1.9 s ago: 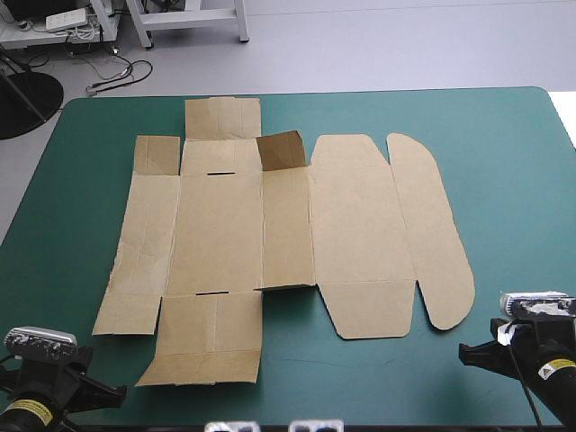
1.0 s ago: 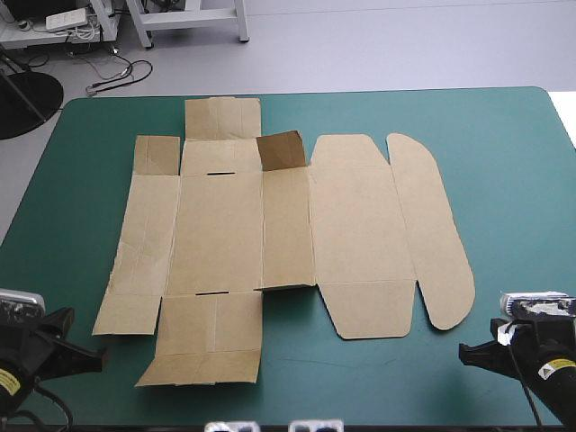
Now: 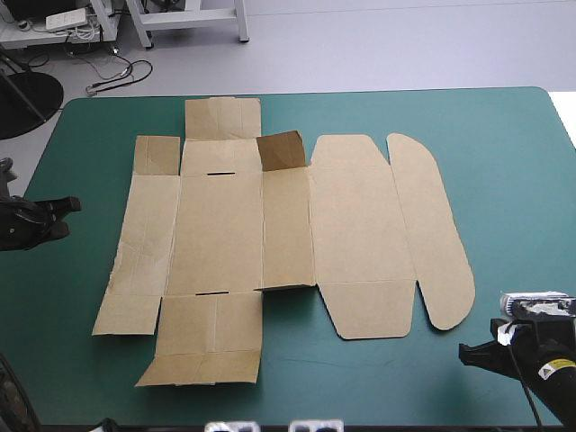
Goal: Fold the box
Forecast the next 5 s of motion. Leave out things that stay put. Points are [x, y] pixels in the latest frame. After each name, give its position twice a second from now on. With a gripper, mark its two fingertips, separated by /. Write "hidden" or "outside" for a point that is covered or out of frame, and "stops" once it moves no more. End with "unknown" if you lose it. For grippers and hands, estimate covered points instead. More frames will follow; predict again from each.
brown cardboard box: [284, 239] [284, 239] [284, 239] [285, 239] [286, 239] [287, 240] [288, 246] [302, 253] [313, 269] [316, 283] [317, 284]
left gripper: [79, 204]/[68, 230] [91, 226]/[69, 248] [105, 245]/[74, 262] [126, 248]/[101, 261] [147, 250]/[128, 261] [164, 251]/[152, 259] [168, 235]/[163, 239] [201, 187]/[197, 185] [240, 160]/[240, 156] [270, 167]/[274, 164] [276, 174]/[279, 171]
right gripper: [514, 308]/[521, 306] [514, 308]/[521, 306] [514, 308]/[521, 306] [514, 308]/[521, 306] [514, 308]/[521, 306] [514, 308]/[521, 306] [514, 308]/[521, 306] [514, 308]/[521, 306] [506, 311]/[523, 304] [502, 282]/[537, 269] [500, 231]/[537, 218]

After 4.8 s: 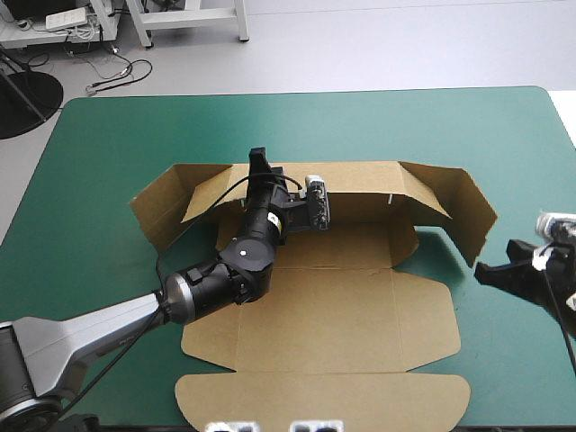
brown cardboard box: [317, 283] [316, 284] [316, 284] [315, 284] [310, 286] stops
right gripper: [510, 242]/[552, 229] [486, 216]/[518, 204] [461, 190]/[484, 178] [437, 163]/[450, 153] [433, 188]/[442, 177] [423, 218]/[429, 205] [410, 244]/[414, 225] [411, 257]/[406, 234] [402, 255]/[405, 233] [386, 245]/[404, 228] [384, 237]/[401, 223]

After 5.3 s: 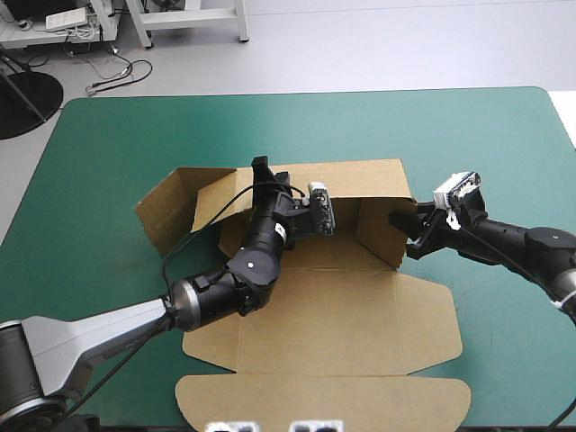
brown cardboard box: [311, 288] [320, 289] [330, 290] [330, 290] [339, 288] [335, 285] [330, 283] [324, 281] [321, 281] [320, 266] [316, 228]
left gripper: [281, 176]/[286, 174] [297, 179]/[304, 175] [313, 181]/[322, 175] [366, 173]/[379, 188] [152, 93]/[185, 97] [82, 111]/[104, 114] [60, 127]/[74, 129] [70, 136]/[81, 138] [74, 141]/[85, 143] [77, 139]/[87, 141] [86, 133]/[92, 136]
right gripper: [390, 218]/[408, 209] [394, 212]/[409, 206] [398, 206]/[409, 204] [399, 205]/[410, 203] [411, 200]/[420, 199] [398, 191]/[407, 190] [392, 172]/[408, 172] [394, 146]/[421, 146] [391, 161]/[419, 160] [395, 174]/[416, 173] [412, 138]/[429, 139]

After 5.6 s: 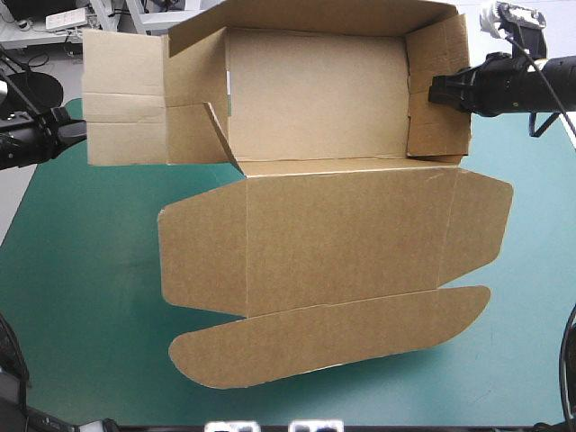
brown cardboard box: [311, 181] [301, 181] [313, 186] [317, 187] [327, 183] [314, 191] [298, 194] [283, 197] [258, 208] [269, 240] [275, 275]
left gripper: [97, 125]/[98, 131] [118, 110]/[119, 115] [161, 101]/[162, 107] [188, 99]/[189, 105] [207, 106]/[208, 112] [213, 108]/[214, 115] [207, 124]/[204, 131] [199, 143]/[192, 152] [179, 147]/[166, 156] [190, 165]/[178, 171] [212, 193]/[204, 195]
right gripper: [434, 93]/[445, 97] [429, 87]/[441, 92] [429, 93]/[440, 97] [418, 97]/[430, 100] [408, 98]/[421, 100] [388, 103]/[401, 106] [369, 108]/[382, 111] [351, 113]/[362, 115] [333, 134]/[344, 136] [345, 161]/[354, 162] [344, 196]/[351, 195]

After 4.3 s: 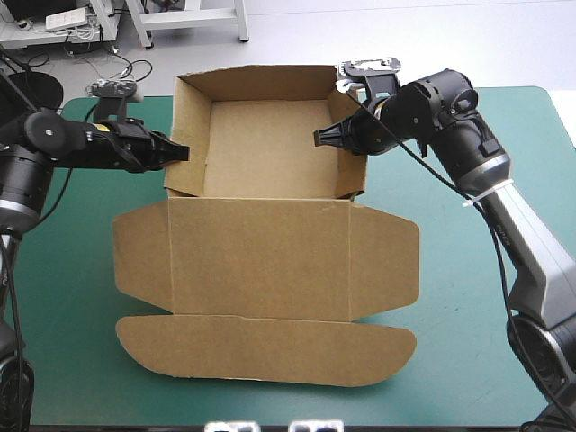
brown cardboard box: [266, 225] [274, 271] [277, 278] [280, 279] [281, 278] [281, 278] [281, 278] [291, 274] [407, 231] [463, 230] [473, 234]
left gripper: [182, 155]/[167, 162] [209, 186]/[201, 189] [218, 201]/[204, 203] [229, 210]/[200, 207] [221, 186]/[192, 184] [166, 109]/[140, 113] [105, 141]/[78, 143] [84, 259]/[72, 260] [83, 300]/[73, 300] [73, 308]/[65, 308] [75, 311]/[67, 310]
right gripper: [345, 148]/[355, 149] [345, 189]/[352, 189] [339, 202]/[353, 199] [329, 205]/[358, 196] [332, 184]/[363, 176] [344, 154]/[374, 149] [345, 169]/[371, 166] [357, 190]/[366, 189] [487, 156]/[496, 158] [540, 156]/[562, 155] [540, 165]/[570, 171]

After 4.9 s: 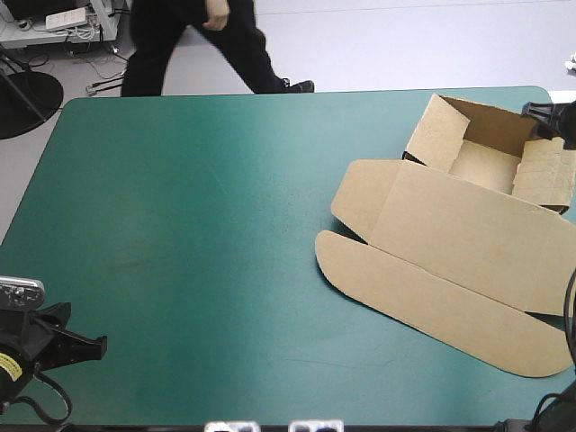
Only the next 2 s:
left gripper: [69, 305]/[62, 304] [94, 333]/[86, 331] [114, 349]/[107, 347] stops
right gripper: [542, 137]/[570, 149] [532, 264]/[570, 253] [516, 315]/[540, 311] [505, 329]/[536, 315] [505, 329]/[536, 315]

